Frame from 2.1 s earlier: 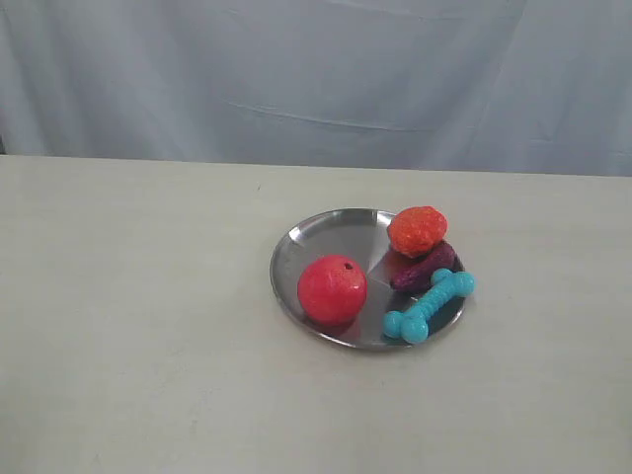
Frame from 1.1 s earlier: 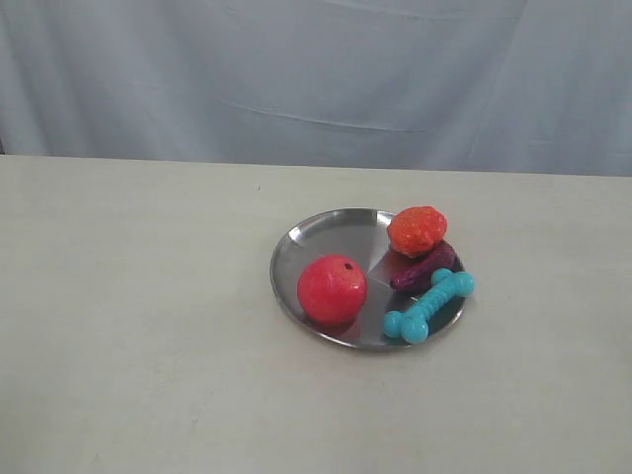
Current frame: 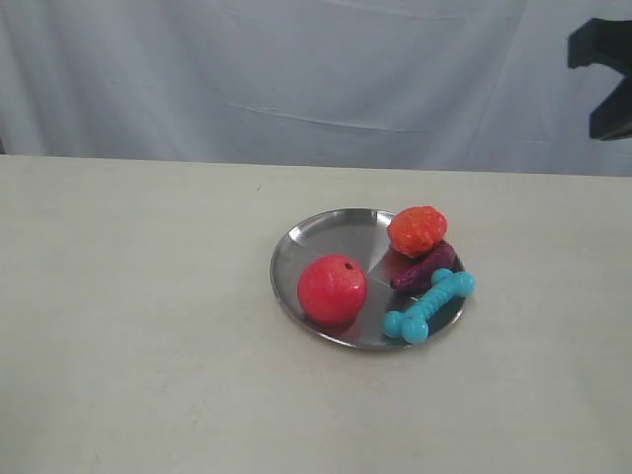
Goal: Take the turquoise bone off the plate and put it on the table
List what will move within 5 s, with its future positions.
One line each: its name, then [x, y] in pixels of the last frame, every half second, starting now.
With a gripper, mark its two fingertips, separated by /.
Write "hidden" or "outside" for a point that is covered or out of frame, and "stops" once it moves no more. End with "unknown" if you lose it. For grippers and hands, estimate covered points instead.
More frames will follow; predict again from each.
turquoise toy bone: [429, 306] [429, 306] [429, 306] [428, 306] [428, 305] [428, 301] [428, 300] [430, 268] [469, 253] [527, 257] [528, 295]
round metal plate: [367, 278] [367, 278] [367, 278] [367, 278] [366, 280] [348, 295] stops
red toy apple: [332, 289] [332, 289] [332, 289] [332, 289] [332, 292] [341, 325] [342, 323] stops
bumpy orange toy fruit: [417, 231] [417, 231] [417, 231] [417, 231] [413, 230] [368, 229] stops
purple toy sweet potato: [424, 268] [424, 268] [424, 268] [424, 267] [421, 266] [395, 265] stops
robot's right gripper: [597, 125]/[598, 125] [487, 209]/[510, 213] [412, 284]/[452, 291] [413, 300]/[452, 308] [410, 302]/[447, 310] [417, 300]/[439, 305] [416, 299]/[437, 302] [418, 285]/[439, 288] [480, 195]/[506, 198] [553, 223]/[580, 225] [522, 294]/[545, 295]

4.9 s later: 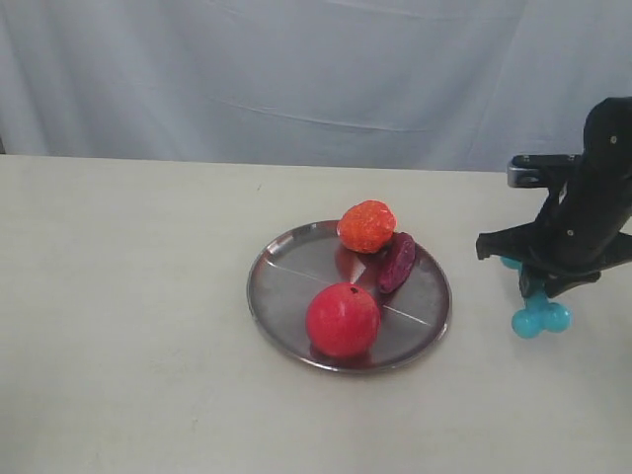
turquoise toy bone: [531, 290] [517, 308] [518, 310] [526, 313] stops
robot's right gripper: [526, 288]/[549, 288] [509, 309]/[532, 310] [507, 306]/[529, 307] [505, 299]/[545, 300] outside outside outside outside outside stops

